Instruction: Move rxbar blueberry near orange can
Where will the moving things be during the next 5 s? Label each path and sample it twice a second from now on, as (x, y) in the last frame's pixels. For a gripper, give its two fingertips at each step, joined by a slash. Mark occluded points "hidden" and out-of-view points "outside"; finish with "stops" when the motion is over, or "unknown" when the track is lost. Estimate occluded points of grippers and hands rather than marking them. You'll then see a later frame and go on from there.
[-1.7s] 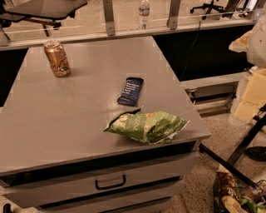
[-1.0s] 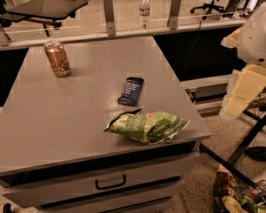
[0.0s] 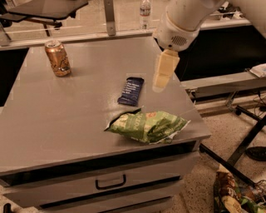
robot gripper: (158, 89)/(154, 35) (143, 84)/(145, 33) (135, 84)/(140, 36) (131, 89)/(139, 44) (133, 98)/(141, 55) (133, 103)/(138, 62) (133, 108)/(136, 69) (132, 108)/(133, 75) (130, 103)/(131, 79) (130, 100)/(129, 82) (130, 99)/(130, 81)

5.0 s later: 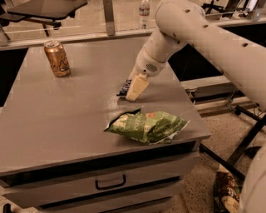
blue rxbar blueberry bar: (130, 87) (122, 74) (111, 64) (99, 64) (92, 67) (86, 70) (81, 71) (79, 70) stops
robot gripper: (130, 99)/(130, 81) (123, 84)/(120, 67) (112, 74)/(109, 56) (101, 75)/(98, 57) (93, 77)/(90, 59) (88, 80)/(85, 62) (84, 81)/(81, 63) (81, 81)/(78, 62) (79, 81)/(77, 62) (79, 83)/(78, 54) (79, 87)/(79, 46)

